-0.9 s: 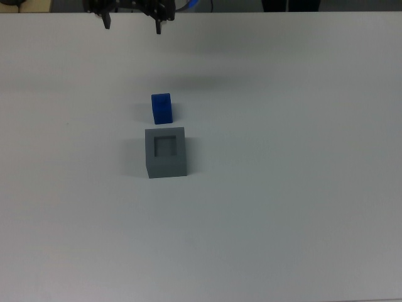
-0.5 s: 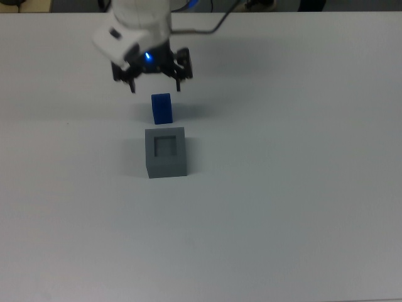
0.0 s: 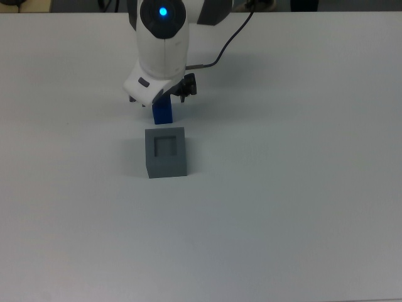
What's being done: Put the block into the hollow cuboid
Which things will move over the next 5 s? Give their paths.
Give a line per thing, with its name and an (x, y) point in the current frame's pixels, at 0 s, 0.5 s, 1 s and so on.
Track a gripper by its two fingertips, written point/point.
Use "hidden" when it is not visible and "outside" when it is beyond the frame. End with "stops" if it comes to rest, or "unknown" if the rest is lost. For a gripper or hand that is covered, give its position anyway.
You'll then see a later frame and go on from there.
blue block: (162, 109) (162, 109) (162, 105) (163, 111) (165, 133) (164, 145) (161, 140) (161, 136) stops
gripper: (147, 103)/(182, 99) (150, 104)/(176, 101) (153, 92)/(173, 90) (151, 105)/(173, 103) (156, 132)/(177, 130) (153, 137)/(175, 135) (152, 130)/(174, 128) (148, 126)/(178, 125) (125, 71)/(172, 72) (114, 5)/(162, 8) (116, 17)/(163, 20)

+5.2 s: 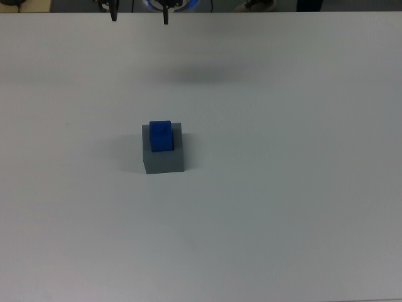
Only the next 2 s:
gripper: (117, 18)/(164, 21) (118, 25)/(165, 28) (118, 31)/(165, 34) stops

